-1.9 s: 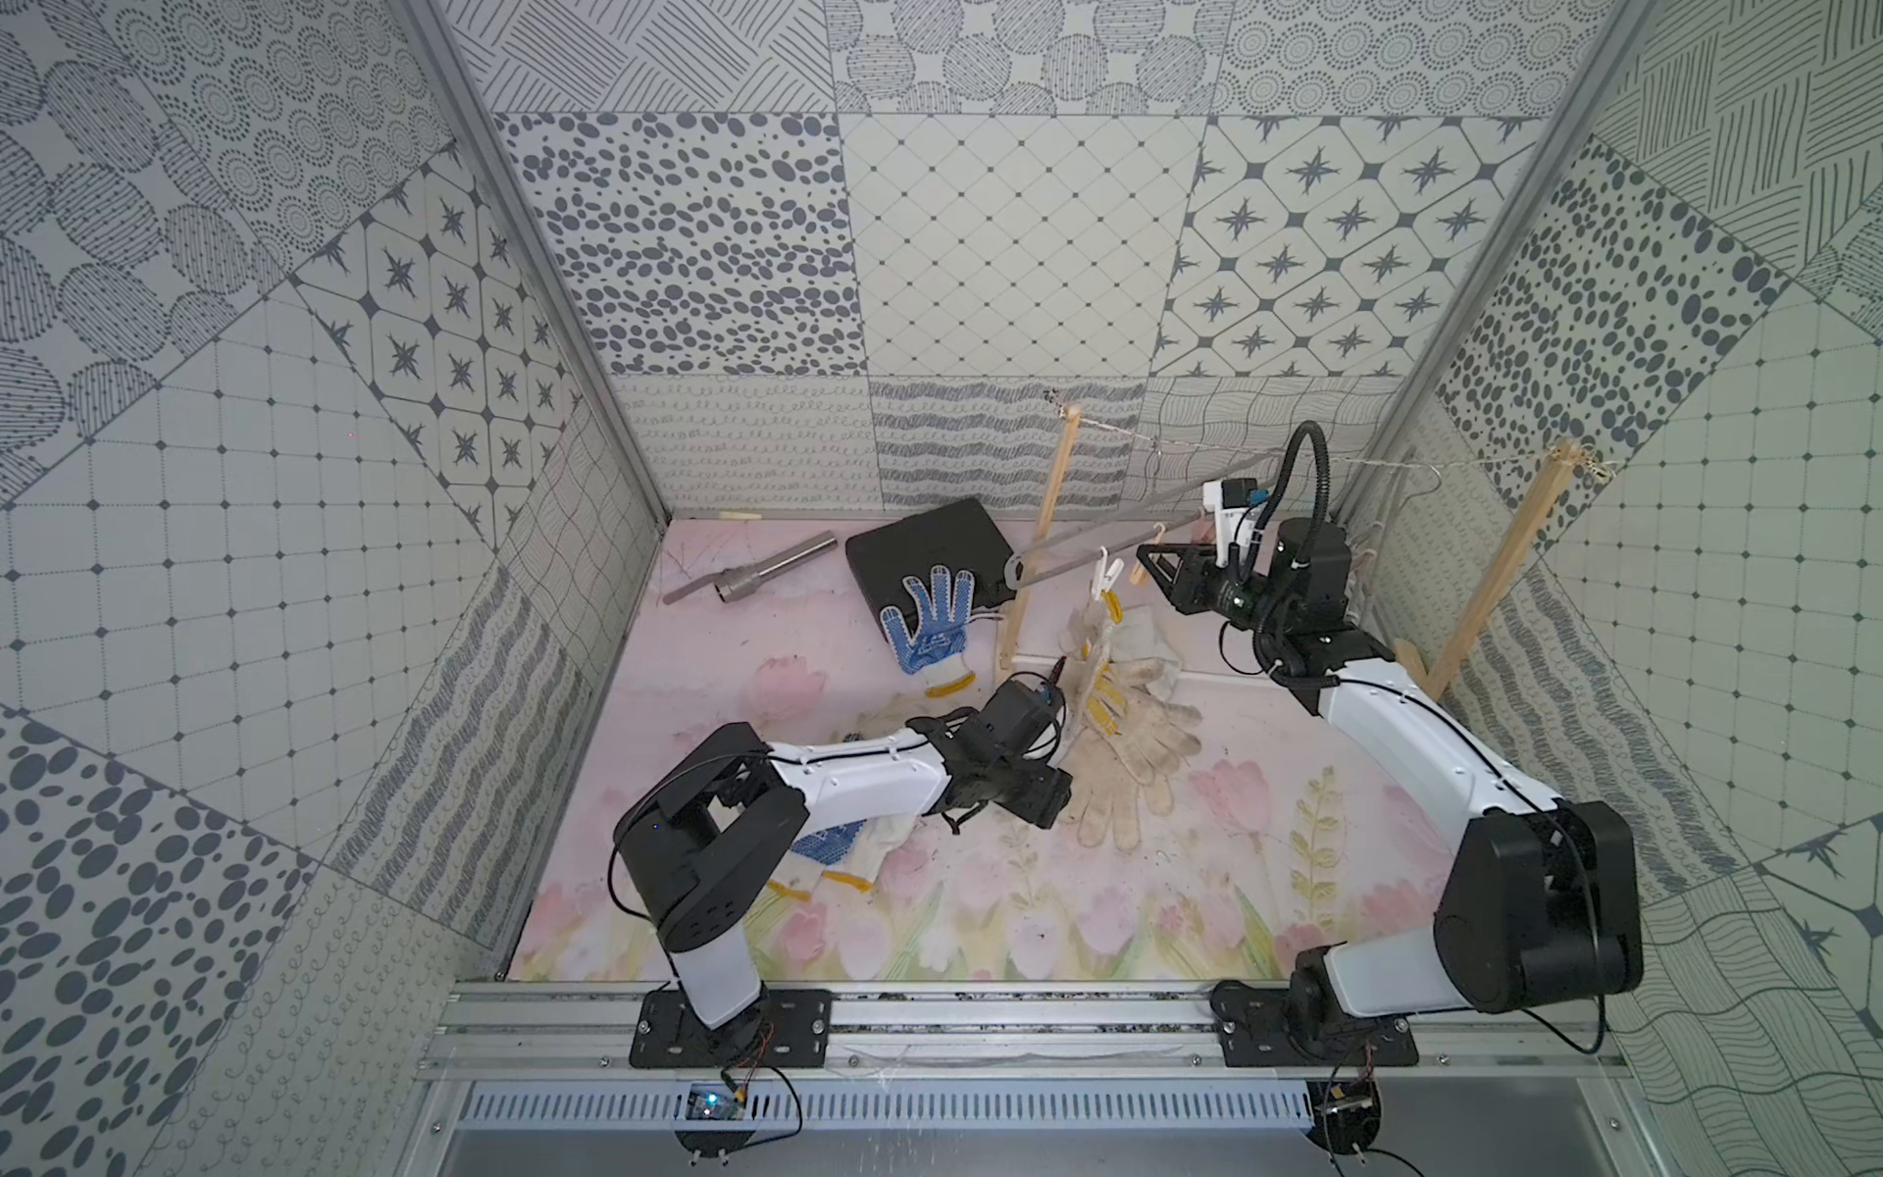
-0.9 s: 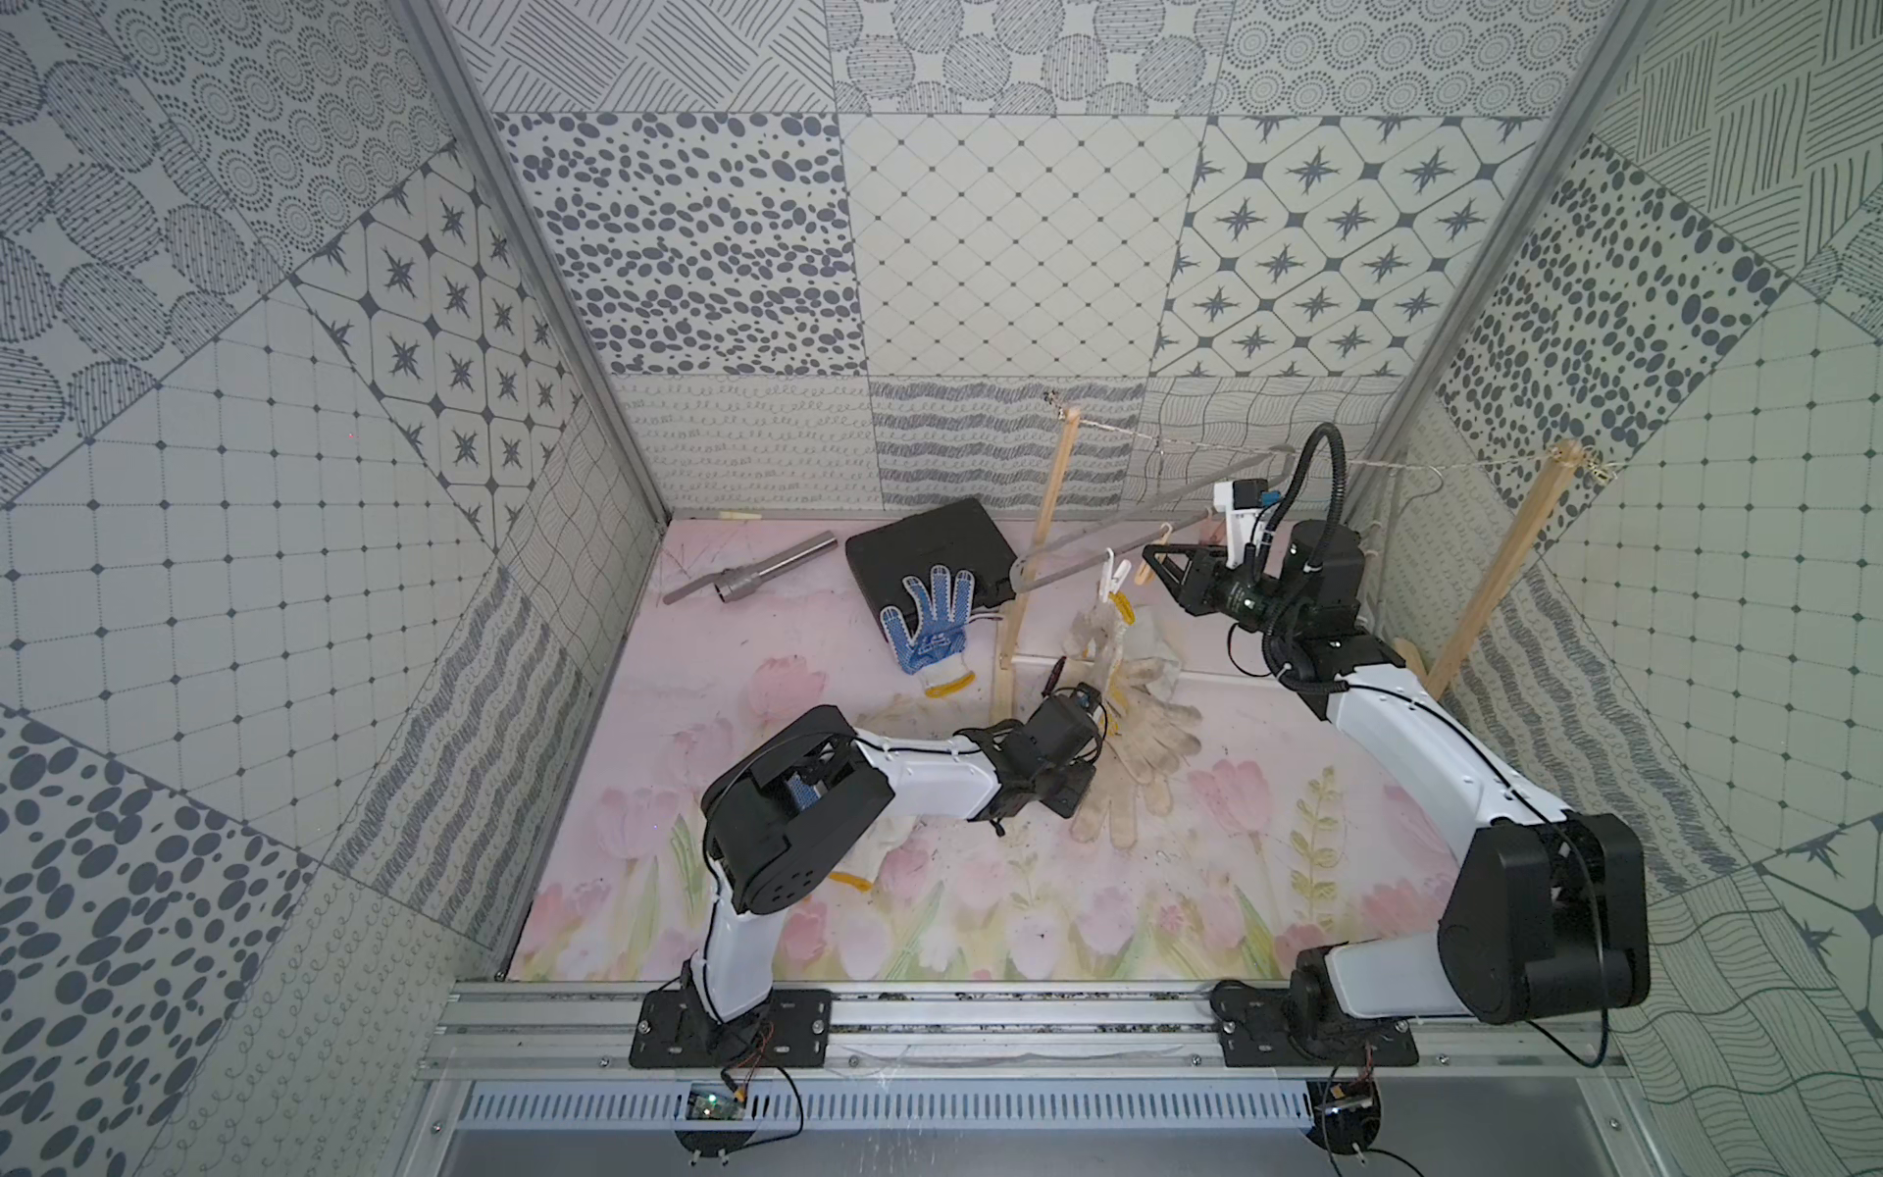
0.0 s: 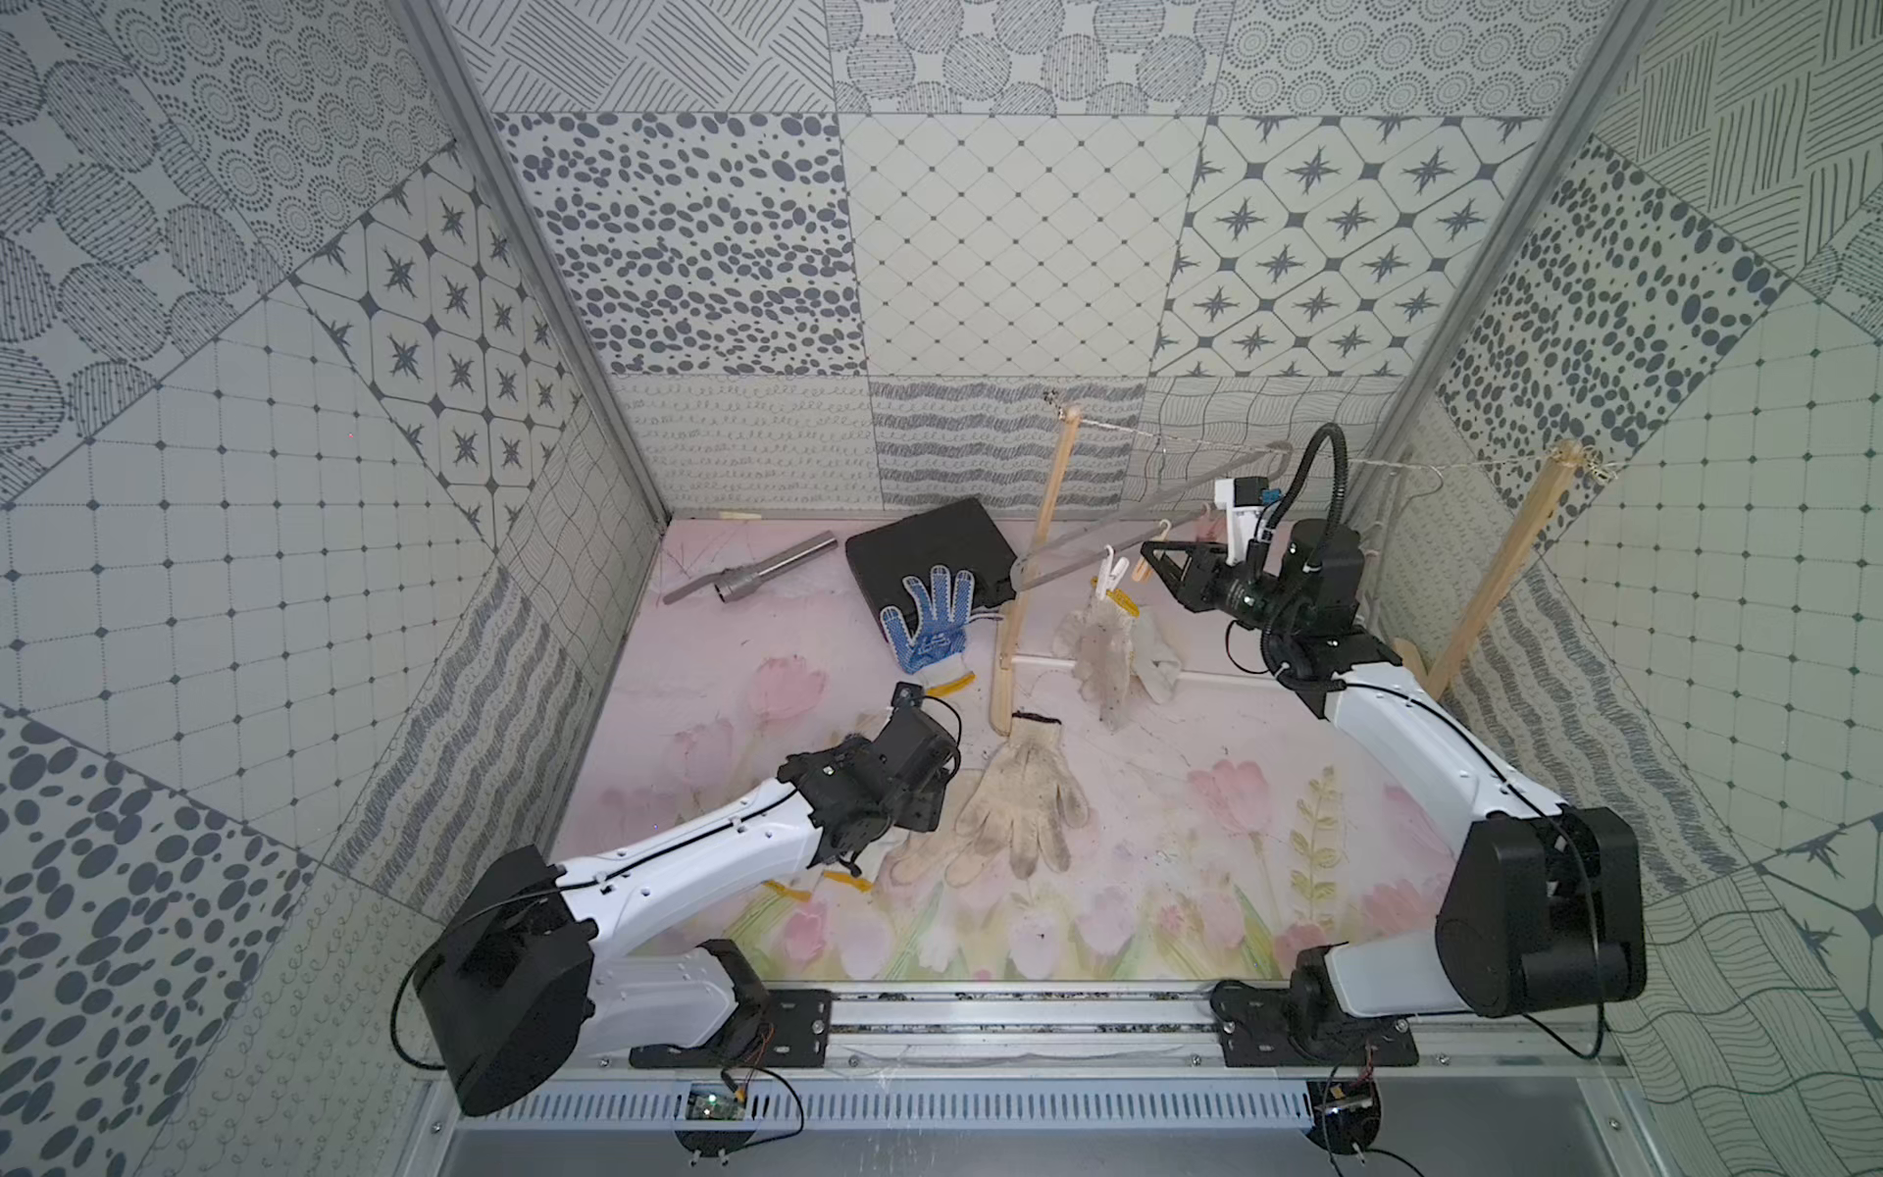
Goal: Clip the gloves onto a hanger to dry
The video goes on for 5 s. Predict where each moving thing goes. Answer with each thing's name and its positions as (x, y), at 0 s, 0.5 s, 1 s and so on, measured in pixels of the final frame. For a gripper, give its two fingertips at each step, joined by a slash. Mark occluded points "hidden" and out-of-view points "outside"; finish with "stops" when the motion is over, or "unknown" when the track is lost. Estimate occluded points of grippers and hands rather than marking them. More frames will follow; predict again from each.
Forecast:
grey clip hanger: (1148, 524) (1148, 525) (1148, 530) (1148, 530) (1150, 530) (1150, 532) (1152, 534) (1161, 539) (1176, 543) stops
stained beige glove with dark cuff: (1027, 792) (1027, 792) (1027, 792) (1027, 792) (1027, 792) (1027, 792) (1047, 787) (1136, 767) (1175, 722) (1164, 693) (1149, 685)
left gripper: (941, 800)/(915, 821) (1001, 756)/(974, 785) (1045, 733)/(1012, 758) (1043, 735)/(1014, 753) (1037, 748)/(1028, 754) (1047, 751)/(1038, 759) (1068, 758)/(1061, 767) (1154, 758)/(1148, 767) (1205, 724)/(1199, 733) (1192, 699)/(1186, 707) (1159, 691)/(1153, 699)

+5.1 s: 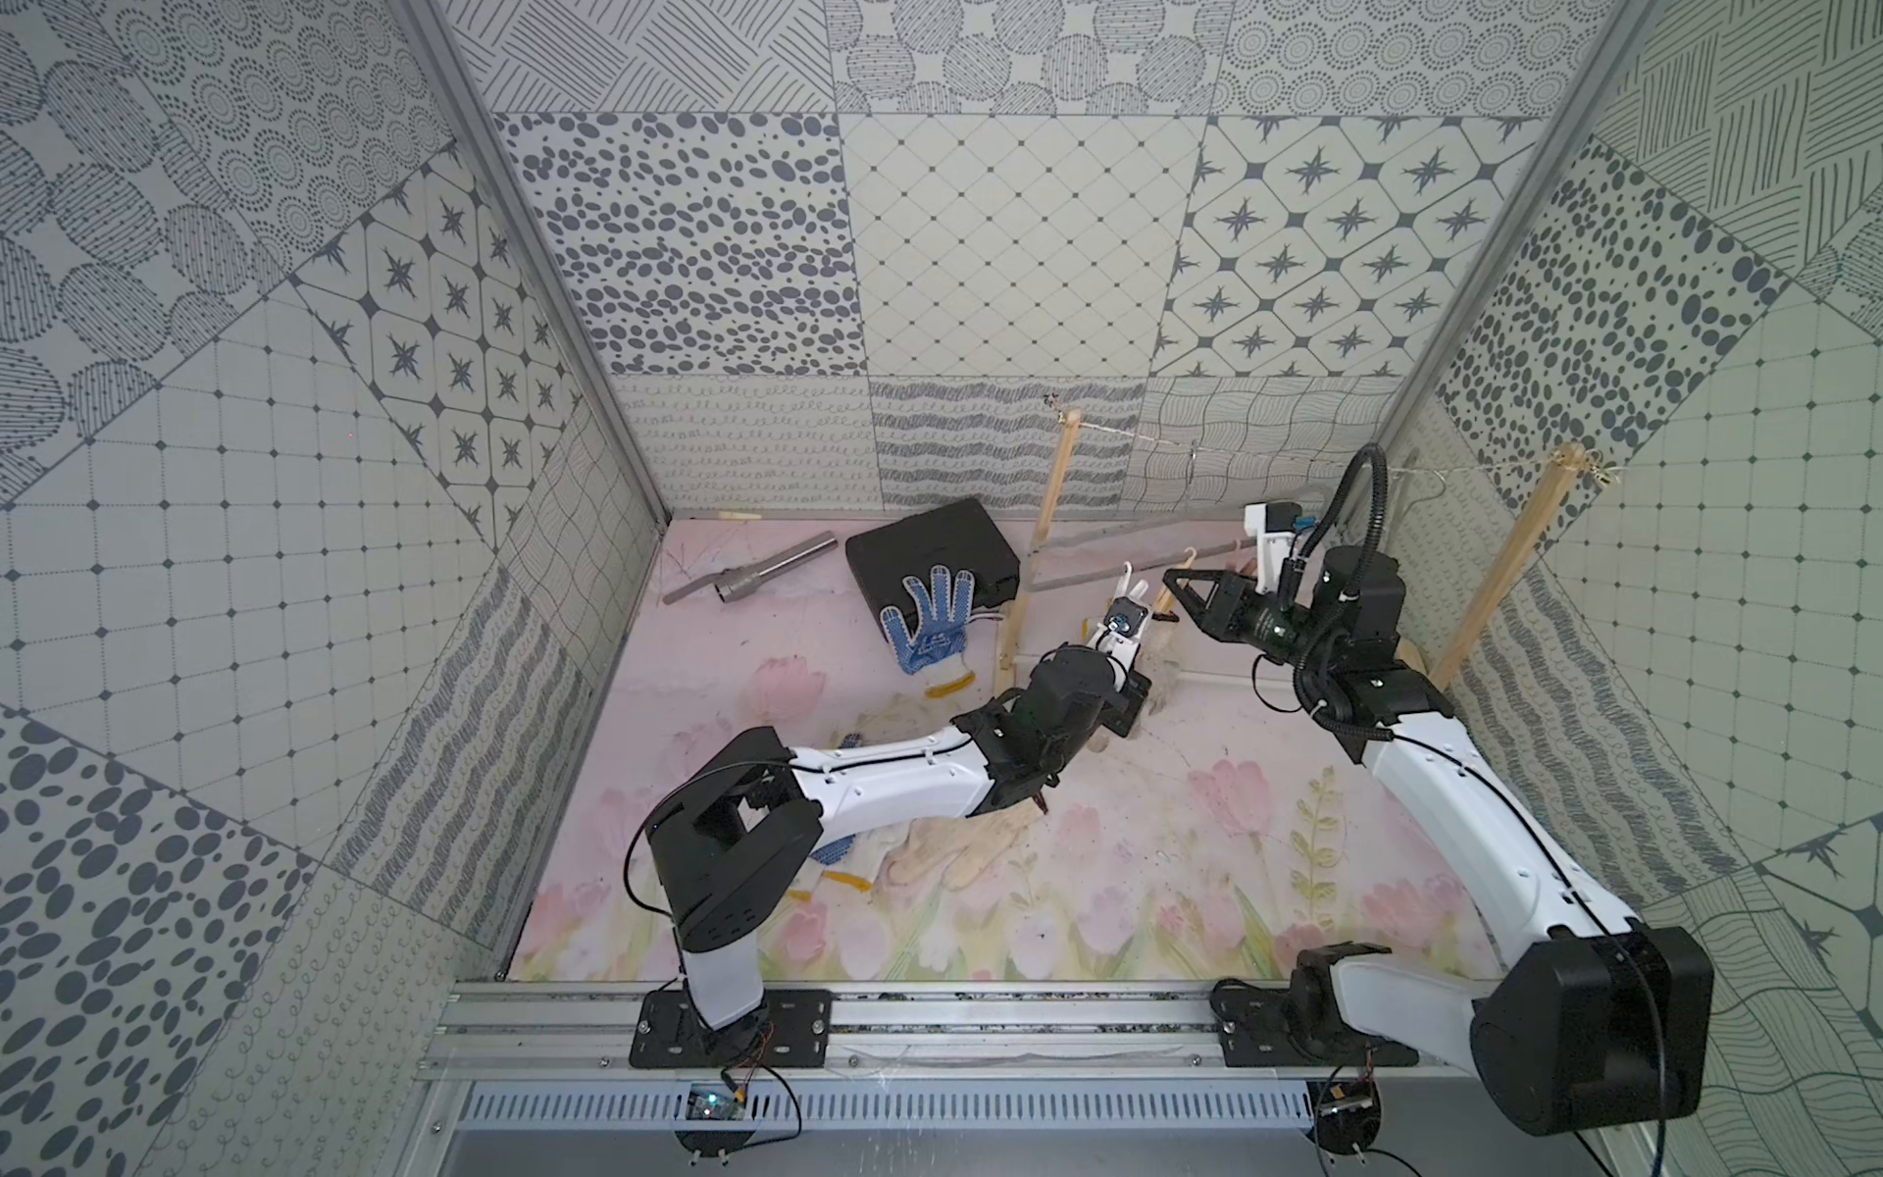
left gripper: (1150, 689)/(1144, 697) (1148, 700)/(1141, 709) (1153, 691)/(1148, 700) (1144, 677)/(1139, 686) (1142, 675)/(1136, 684) (1139, 674)/(1133, 683) (1139, 674)/(1133, 683) (1143, 674)/(1137, 683) (1136, 666)/(1132, 674) (1126, 655)/(1123, 664) (1124, 647)/(1121, 656)

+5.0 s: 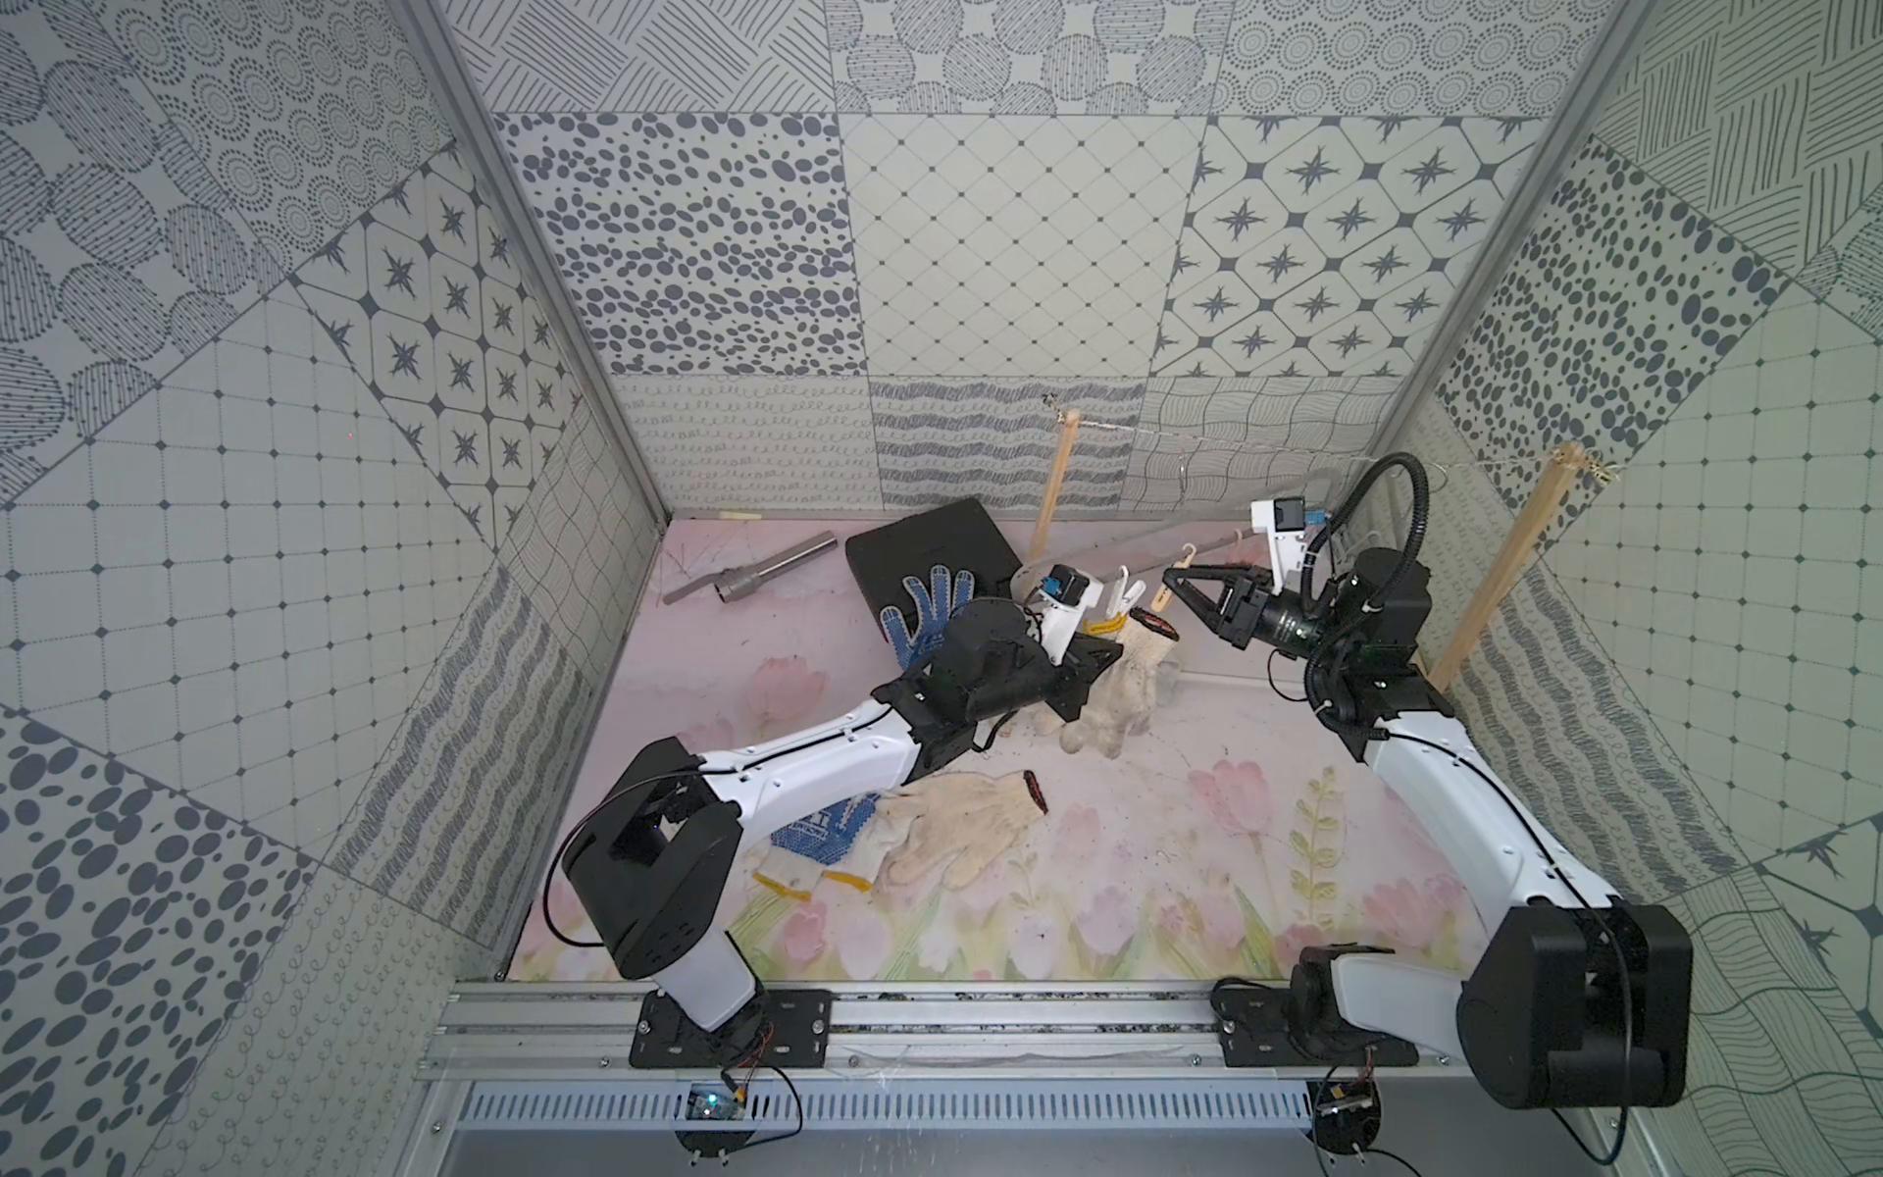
grey clip hanger: (1171, 550) (1166, 563) (1133, 579) (1093, 596) (1063, 670) (1064, 666) (1063, 663) (1062, 664) (1060, 665) (1086, 653) (1141, 619)
beige glove with yellow cuff: (1106, 680) (1109, 690) (1110, 706) (1112, 725) (1136, 750) stops
stained beige glove with dark cuff: (1130, 686) (1140, 693) (1141, 691) (1141, 687) (1160, 701) (1161, 703) (1162, 703) (1162, 703) (1162, 703) (1170, 706) (1194, 702)
left gripper: (1124, 647)/(1121, 656) (1134, 647)/(1131, 656) (1137, 643)/(1134, 652) (1138, 638)/(1135, 647) (1096, 626)/(1141, 653) (1057, 669)/(1097, 680) (1004, 714)/(1042, 718) (973, 729)/(1011, 727) (959, 732)/(997, 727) (959, 733)/(997, 727) (981, 713)/(1021, 709)
right gripper: (1165, 568)/(1162, 580) (1163, 578)/(1160, 589) (1161, 583)/(1158, 595) (1160, 587)/(1157, 599) (1159, 603)/(1155, 616) (1125, 647)/(1120, 664) (1077, 687)/(1069, 705) (1034, 697)/(1026, 717) (1029, 700)/(1023, 716) (1054, 694)/(1050, 705) (1099, 667)/(1096, 676)

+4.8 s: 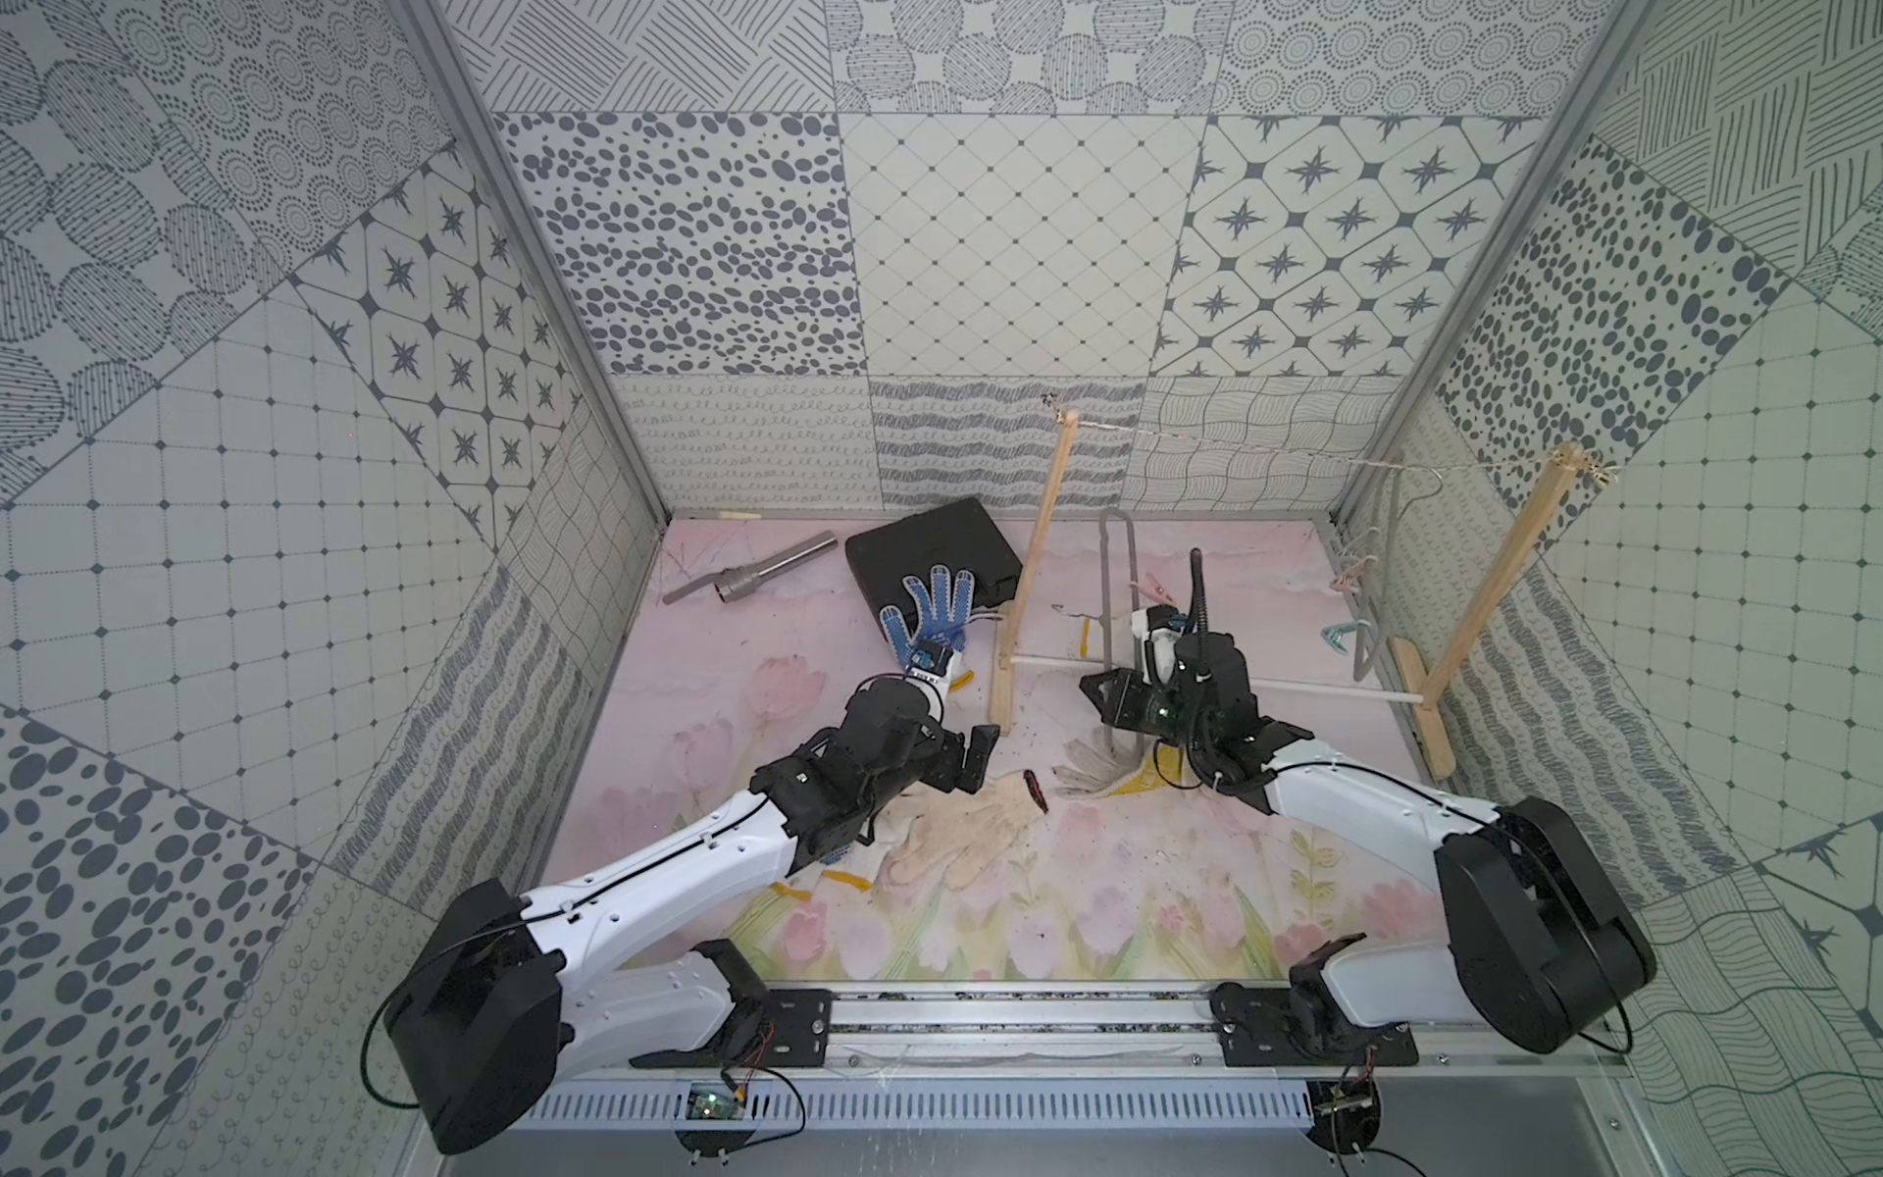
grey clip hanger: (1121, 630) (1171, 602) (1197, 586) (1202, 581) (1206, 580) (1176, 587) (1154, 587) (1138, 584) (1125, 591) (1131, 628) (1136, 633)
beige glove with yellow cuff: (1118, 762) (1152, 754) (1167, 749) (1168, 746) (1168, 744) (1154, 752) (1138, 747) (1122, 739) (1106, 737) (1094, 757) (1089, 762)
stained beige glove with dark cuff: (1183, 709) (1210, 692) (1225, 682) (1229, 680) (1230, 680) (1206, 680) (1188, 682) (1172, 684) (1160, 693) (1163, 725) (1165, 733)
left gripper: (962, 733)/(1000, 727) (1010, 682)/(1053, 683) (1060, 646)/(1107, 651) (1120, 636)/(1165, 647) (1161, 633)/(1200, 646) (1170, 604)/(1185, 611) (1154, 592)/(1163, 598) (1132, 585)/(1141, 591) (1116, 587)/(1125, 593) (1122, 619)/(1131, 625) (1130, 624)/(1136, 633)
right gripper: (1083, 677)/(1080, 686) (1123, 652)/(1120, 660) (1142, 638)/(1139, 647) (1146, 634)/(1143, 643) (1150, 633)/(1147, 641) (1134, 649)/(1119, 663) (1143, 654)/(1124, 669) (1160, 655)/(1139, 670) (1172, 646)/(1150, 659) (1166, 599)/(1149, 608) (1171, 580)/(1159, 588)

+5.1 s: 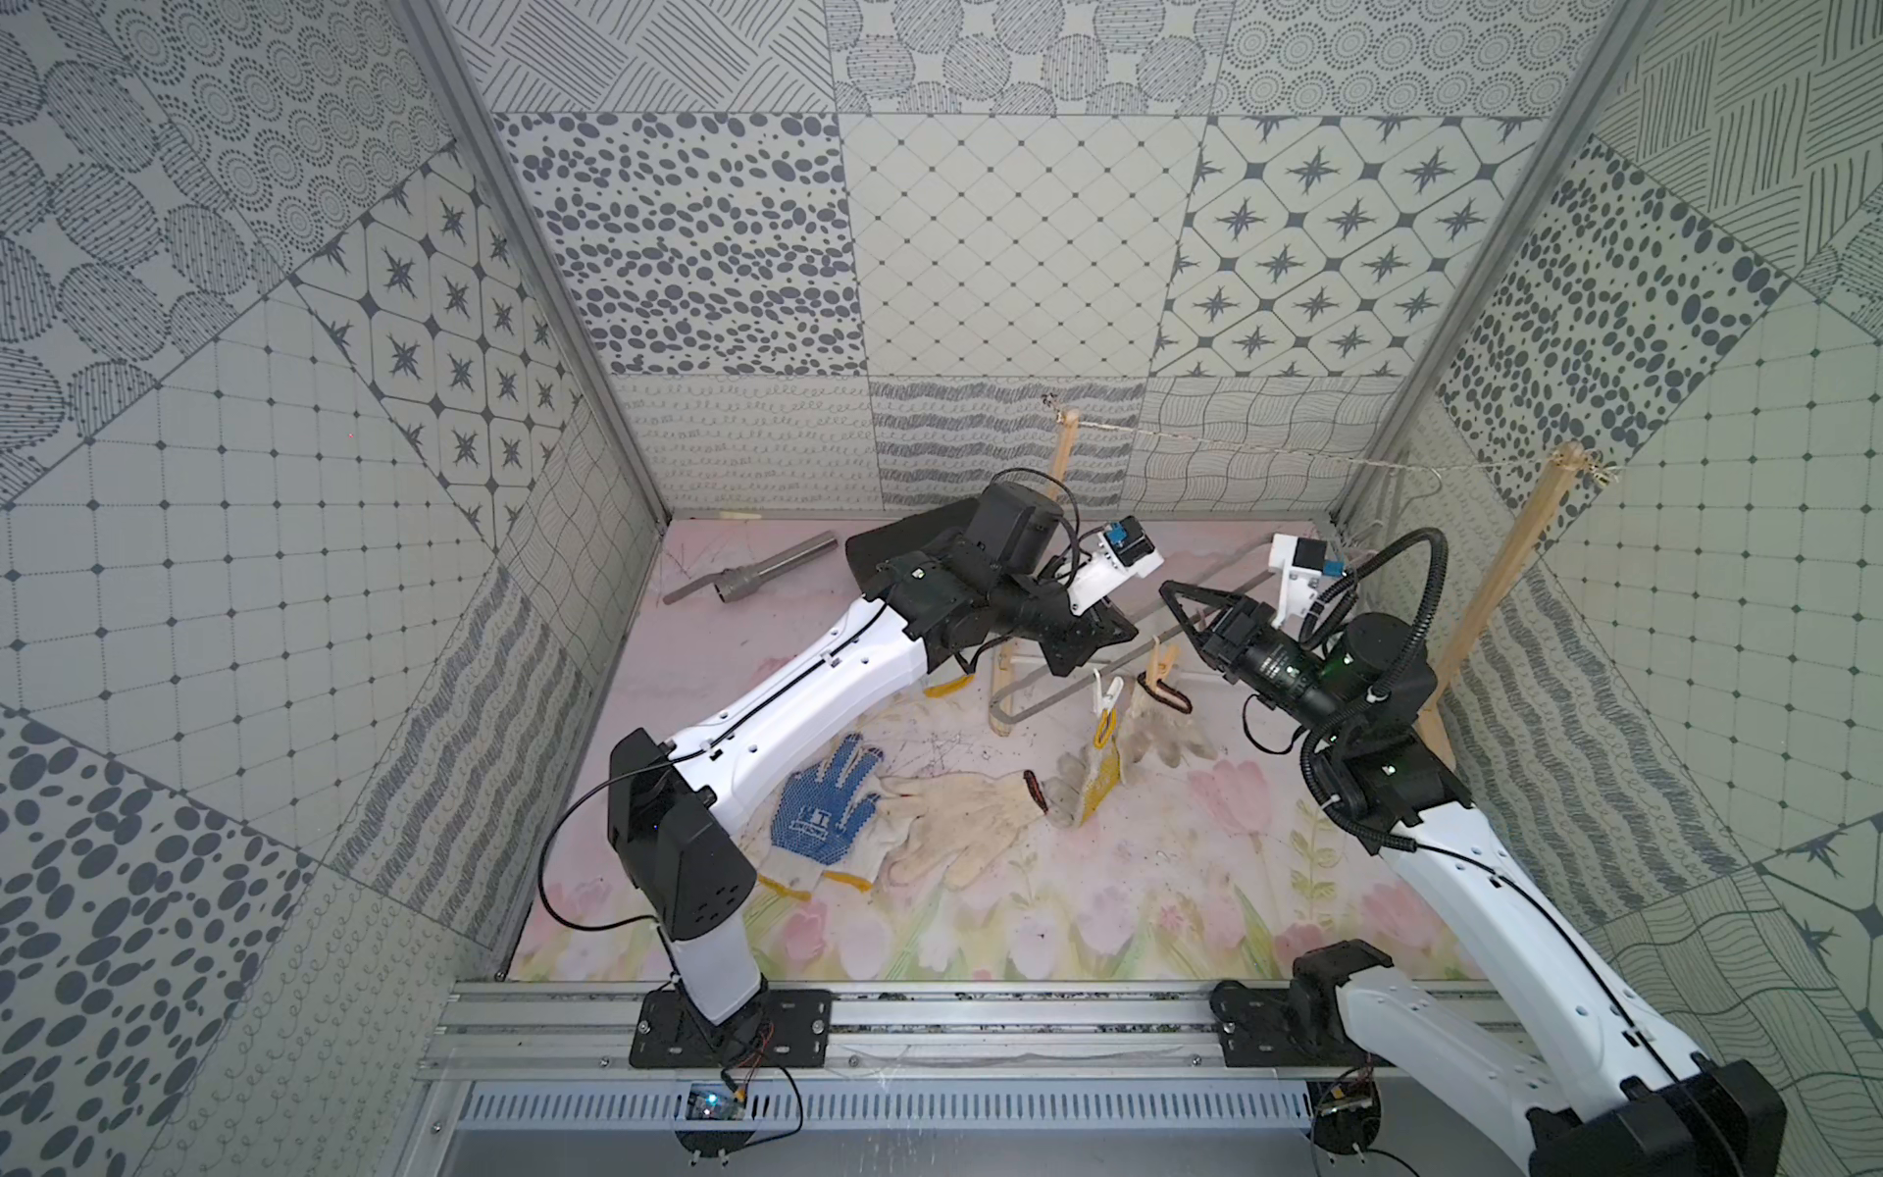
grey clip hanger: (1136, 633) (1153, 621) (1156, 596) (1154, 551) (1155, 509) (1152, 506) (1169, 541) (1158, 541) (1147, 541) stops
beige glove with yellow cuff: (1089, 762) (1092, 759) (1094, 729) (1092, 683) (1084, 643) (1083, 643) (1109, 671) stops
stained beige glove with dark cuff: (1165, 733) (1174, 730) (1174, 705) (1169, 667) (1161, 637) (1160, 633) (1175, 644) (1166, 642) (1157, 640) stops
left gripper: (1130, 624)/(1139, 633) (1095, 659)/(1136, 683) (1017, 689)/(1061, 696) (1005, 696)/(1051, 705) (1004, 697)/(1049, 706) (1006, 697)/(1053, 706) (1006, 700)/(1052, 709) (1007, 715)/(1047, 725) (1008, 730)/(1043, 741) (1003, 756)/(1033, 765) (1009, 818)/(1036, 794)
right gripper: (1171, 580)/(1159, 588) (1189, 577)/(1183, 583) (1222, 538)/(1216, 547) (1226, 497)/(1220, 506) (1233, 464)/(1227, 470) (1227, 463)/(1220, 479) (1233, 493)/(1220, 537) (1203, 572)/(1188, 604) (1174, 651)/(1156, 671) (1150, 721)/(1130, 730) (1148, 744)/(1130, 756)

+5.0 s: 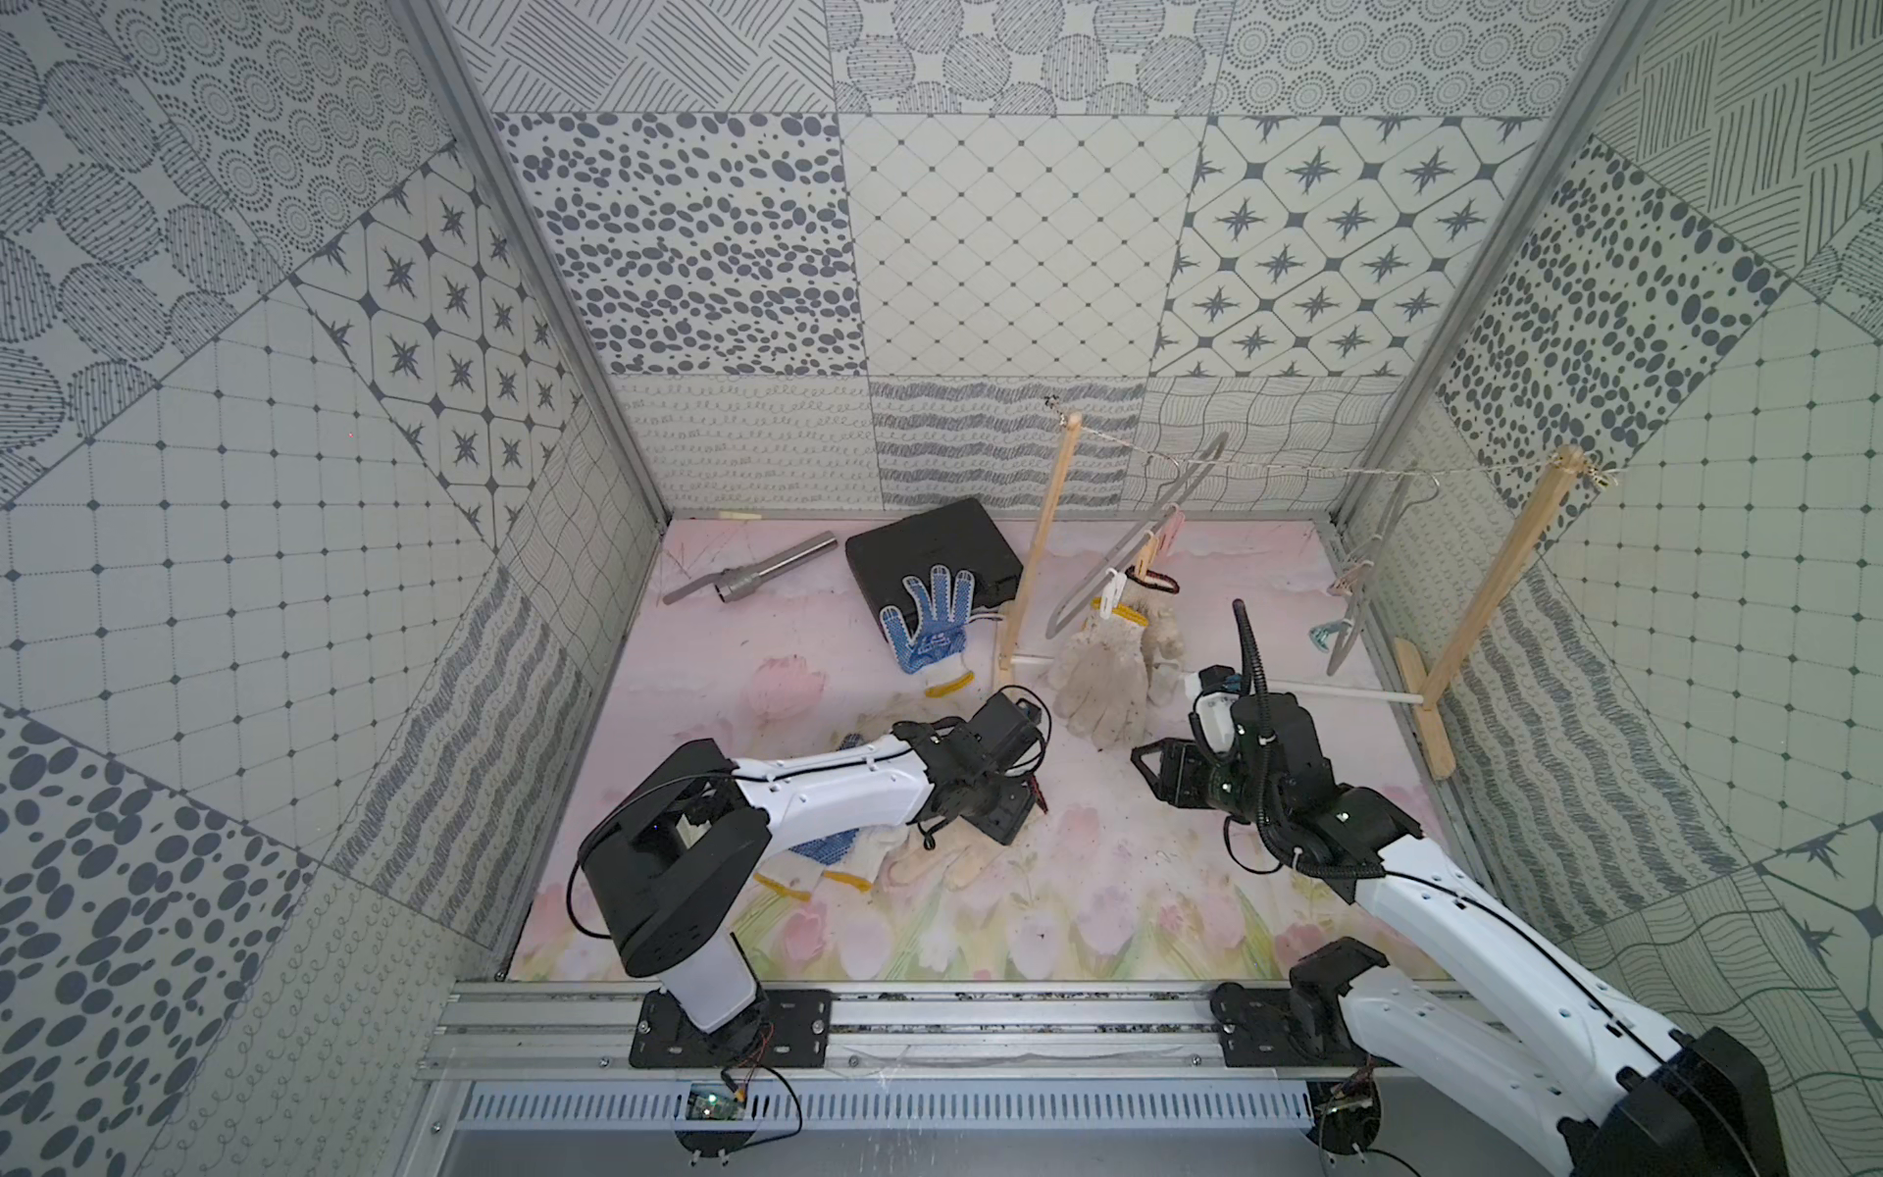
cream glove with red cuff: (959, 827) (959, 827) (983, 821) (1074, 794) (1115, 783) (1136, 785) (1146, 786) (1176, 781) (1190, 770) stops
left gripper: (1009, 818)/(1036, 794) (1024, 803)/(1033, 797) (1036, 792)/(1045, 786) (1095, 756)/(1103, 756) (1130, 750)/(1136, 756) (1146, 757)/(1152, 763) (1146, 753)/(1171, 774) (1138, 690)/(1175, 710) (1157, 621)/(1192, 635) (1190, 591)/(1223, 602) (1225, 571)/(1256, 576)
right gripper: (1148, 744)/(1130, 756) (1148, 750)/(1130, 759) (1133, 783)/(1112, 792) (1144, 777)/(1124, 786) (1153, 768)/(1136, 777) (1160, 756)/(1150, 765) (1169, 753)/(1162, 760) (1193, 745)/(1187, 753) (1210, 734)/(1204, 740) stops

